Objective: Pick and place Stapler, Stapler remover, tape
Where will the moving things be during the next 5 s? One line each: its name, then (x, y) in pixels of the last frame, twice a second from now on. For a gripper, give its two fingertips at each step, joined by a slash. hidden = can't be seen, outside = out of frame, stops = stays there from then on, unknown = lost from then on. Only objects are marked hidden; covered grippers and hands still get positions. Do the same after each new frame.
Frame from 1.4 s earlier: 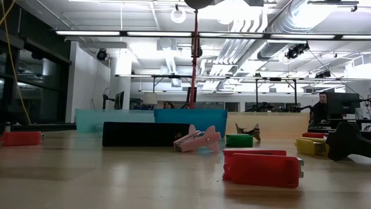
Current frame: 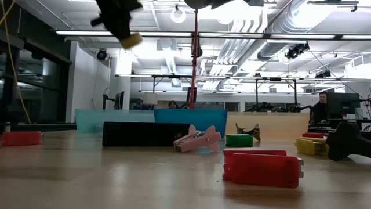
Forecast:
robot's left gripper: (128, 46)/(129, 46) (129, 96)/(131, 96) (124, 115)/(125, 116) (120, 122)/(122, 123) (117, 123)/(121, 123) (120, 111)/(128, 112) (136, 74)/(144, 73) (140, 37)/(146, 32) (131, 18)/(136, 11) (128, 11)/(133, 2) (128, 12)/(133, 2)
robot's right gripper: (208, 6)/(213, 10) (234, 40)/(237, 40) (237, 48)/(240, 48) (237, 50)/(239, 50) (236, 50)/(239, 50) (244, 51)/(246, 52) (267, 36)/(270, 39) (319, 49)/(328, 55) outside outside outside

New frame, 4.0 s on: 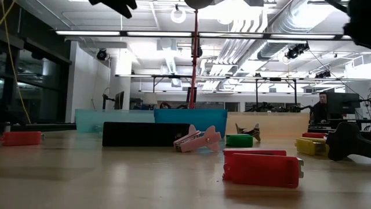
robot's left gripper: (131, 18)/(136, 11) (128, 11)/(133, 2) (128, 12)/(133, 2) (129, 11)/(133, 2) outside outside outside outside outside outside (167, 38)/(169, 37)
robot's right gripper: outside outside outside outside (261, 29)/(263, 31) outside outside outside outside outside outside

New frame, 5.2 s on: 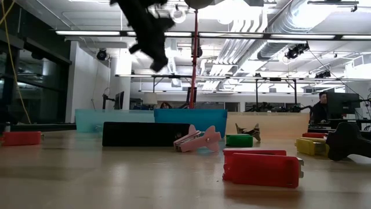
brown staple remover: (248, 132) (248, 132) (248, 132) (248, 132) (248, 132) (248, 132) (248, 132) (248, 132) (248, 132) (248, 132) (256, 132)
robot's left gripper: (164, 65)/(165, 64) (149, 109)/(150, 109) (142, 122)/(144, 122) (140, 121)/(146, 120) (147, 98)/(152, 95) (150, 71)/(155, 66) (145, 65)/(149, 61) stops
robot's right gripper: outside outside outside outside (249, 27)/(256, 31) (246, 66)/(257, 70) (245, 98)/(257, 103) (242, 114)/(266, 124) (235, 117)/(258, 128) (231, 130)/(256, 138) (245, 137)/(268, 140)

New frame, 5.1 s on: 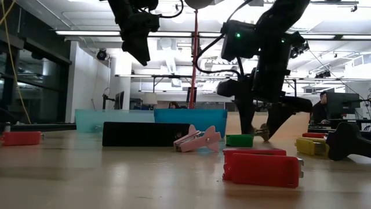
brown staple remover: (258, 132) (259, 126) (235, 107) (205, 88) hidden hidden hidden hidden hidden hidden hidden
robot's left gripper: (145, 65)/(148, 61) (146, 65)/(148, 61) (145, 66)/(148, 62) (145, 66)/(148, 62) (145, 66)/(148, 62) (145, 66)/(148, 62) (145, 66)/(148, 62) (145, 66)/(148, 62) (146, 61)/(150, 55) (133, 41)/(135, 31) (113, 19)/(109, 1)
robot's right gripper: (248, 138)/(268, 140) (259, 139)/(269, 140) (222, 89)/(228, 94) (203, 97)/(207, 99) (205, 109)/(207, 109) (205, 109)/(207, 109) (204, 108)/(207, 108) (227, 87)/(234, 92) (277, 77)/(283, 84) (336, 62)/(337, 78) outside

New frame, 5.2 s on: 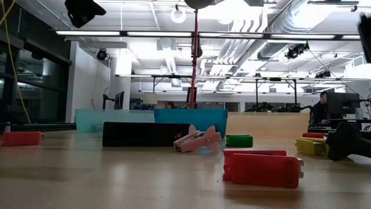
black staple remover: (351, 142) (348, 142) (344, 139) (335, 126) (326, 113) (249, 70) (220, 72) (209, 93) hidden hidden hidden
yellow mini stapler: (313, 146) (313, 146) (311, 146) (304, 146) (296, 146) stops
robot's left gripper: (106, 14)/outside (104, 16)/outside (102, 19)/(96, 2) (101, 23)/(96, 7) (102, 25)/(98, 9) (104, 27)/(102, 12) (107, 32)/(109, 19) (112, 45)/(118, 34) (115, 57)/(123, 49) (110, 69)/(120, 63) (108, 99)/(119, 96)
robot's right gripper: outside outside (341, 165)/(347, 161) (345, 167)/(346, 164) (337, 125)/(337, 127) (250, 77)/(252, 81) (211, 73)/(212, 75) (209, 98)/(210, 100) (208, 104)/(210, 106) (210, 87)/(214, 94) (233, 59)/(237, 65)

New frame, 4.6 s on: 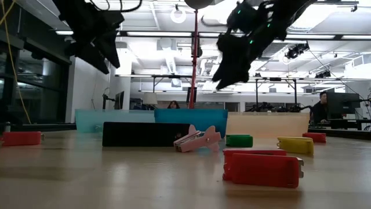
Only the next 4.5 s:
light blue staple remover: (104, 129) (104, 129) (104, 129) (104, 129) (106, 129) (115, 121) (158, 83) (180, 105) hidden hidden
robot's left gripper: (109, 73)/(119, 68) (110, 103)/(120, 101) (112, 120)/(119, 124) (103, 129)/(108, 133) (103, 130)/(106, 132) (113, 125)/(115, 125) (156, 86)/(160, 85) (177, 101)/(180, 100) (176, 114)/(181, 113) (174, 114)/(182, 112)
robot's right gripper: (214, 80)/(217, 87) (236, 55)/(240, 61) (242, 53)/(245, 59) (243, 54)/(245, 60) stops

